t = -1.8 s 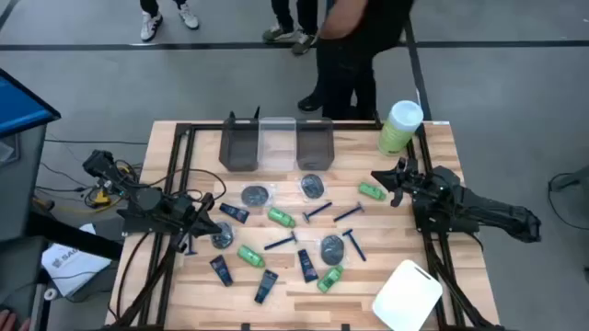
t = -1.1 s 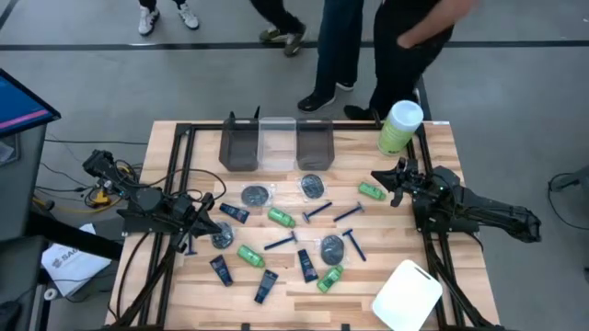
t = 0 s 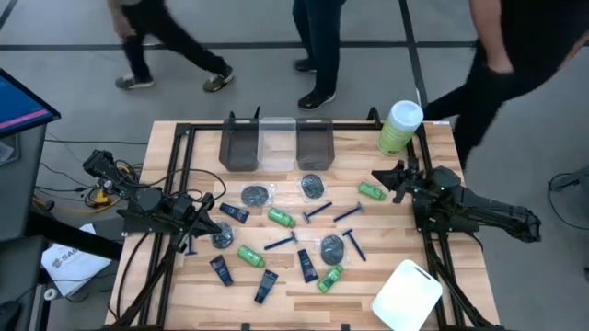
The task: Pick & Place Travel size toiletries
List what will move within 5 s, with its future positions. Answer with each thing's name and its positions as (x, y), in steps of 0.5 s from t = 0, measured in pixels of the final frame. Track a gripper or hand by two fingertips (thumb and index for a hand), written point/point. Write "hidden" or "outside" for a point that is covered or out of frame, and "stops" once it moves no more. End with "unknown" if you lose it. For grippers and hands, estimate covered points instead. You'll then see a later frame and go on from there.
green bottle: (372, 191) (372, 191) (372, 191) (372, 191) (372, 191) (372, 191) (372, 191) (372, 192) (372, 192) (356, 172) (332, 155)
bystander's hand: outside outside outside outside outside outside outside outside outside (461, 15)/(449, 24) (488, 40)/(474, 51)
robot's right gripper: (372, 172)/(372, 172) (396, 151)/(396, 148) (374, 179)/(381, 169) (375, 196)/(381, 183) (381, 199)/(386, 187) (381, 200)/(388, 189) (382, 204)/(388, 193) (376, 203)/(382, 194) (377, 200)/(379, 197) (368, 187)/(370, 183) (321, 143)/(325, 140)

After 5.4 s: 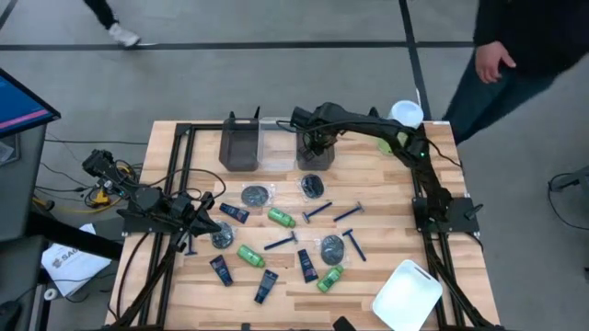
green bottle: (329, 279) (329, 279) (329, 279) hidden hidden (329, 279) (329, 279) (324, 256) (315, 217) (306, 179) (306, 161)
bystander's hand: (514, 66)/(500, 78) (534, 94)/(515, 104) (555, 68)/(542, 76) (547, 41)/(537, 48) (518, 13)/(510, 20) outside outside outside outside outside outside
robot's right gripper: (319, 151)/(323, 148) (318, 155)/(325, 147) (329, 185)/(335, 172) (348, 261)/(345, 243) (340, 293)/(333, 278) (347, 283)/(339, 269) (343, 275)/(335, 263) (340, 273)/(337, 267) (339, 272)/(336, 267) (317, 214)/(318, 208) (317, 143)/(321, 140)

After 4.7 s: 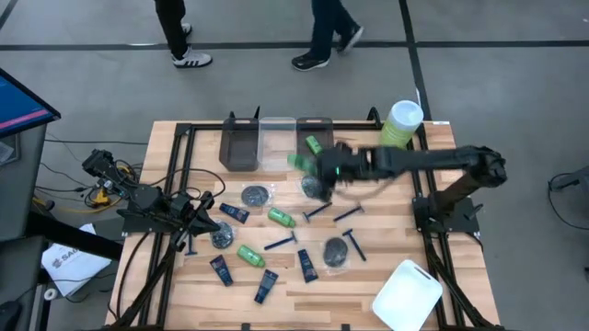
green bottle: (303, 164) (307, 159) (311, 154) hidden hidden (311, 156) stops
robot's right gripper: (313, 173)/(315, 168) (317, 144)/(321, 142) (319, 155)/(324, 153) (301, 160)/(312, 151) (284, 192)/(291, 180) (290, 224)/(295, 210) (292, 227)/(296, 214) (288, 224)/(294, 209) (287, 226)/(293, 211) (290, 230)/(296, 216) (295, 224)/(296, 220)

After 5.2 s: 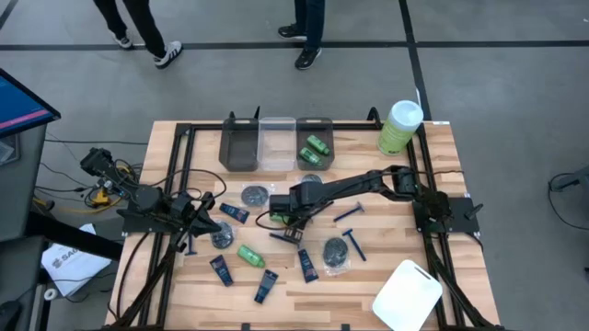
green bottle: (283, 218) (279, 200) (288, 178) (301, 154) (313, 130) (317, 133) stops
robot's right gripper: (296, 223)/(297, 218) (293, 210)/(294, 206) (301, 152)/(304, 148) (321, 128)/(325, 125) (321, 135)/(324, 132) (317, 142)/(323, 136) (290, 174)/(297, 163) (253, 245)/(258, 229) (259, 266)/(263, 251) stops

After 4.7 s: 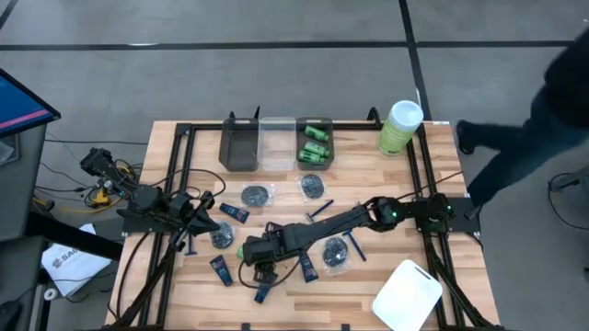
green bottle: (251, 257) (251, 257) (250, 259) (249, 257) (247, 240) (278, 175) (304, 130) (309, 135) (311, 140) stops
robot's right gripper: (258, 264)/(262, 250) (258, 263)/(262, 249) (260, 267)/(263, 254) (263, 260)/(264, 255) (263, 249)/(264, 245) (287, 174)/(288, 170) (321, 133)/(324, 129) (321, 139)/(324, 135) (316, 143)/(324, 132) (338, 166)/(346, 156) (362, 227)/(375, 219)

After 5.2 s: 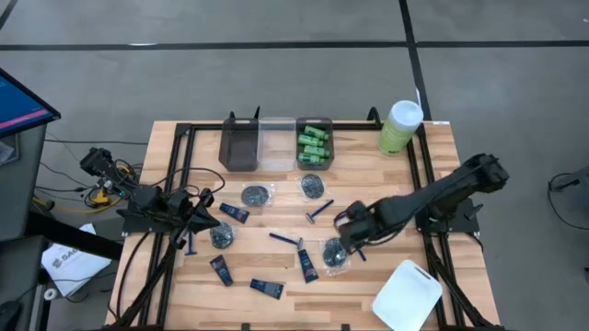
blue razor: (355, 245) (355, 245) (355, 245) (359, 237) (384, 263) (410, 291) (411, 298) (406, 301) (397, 300) stops
robot's right gripper: (353, 239)/(365, 231) (351, 249)/(359, 240) (355, 249)/(360, 244) (358, 239)/(358, 239) (380, 263)/(381, 262) (412, 295)/(414, 294) (413, 299)/(415, 298) (412, 300)/(419, 297) (407, 299)/(417, 293) (354, 242)/(359, 236) (344, 224)/(345, 211)

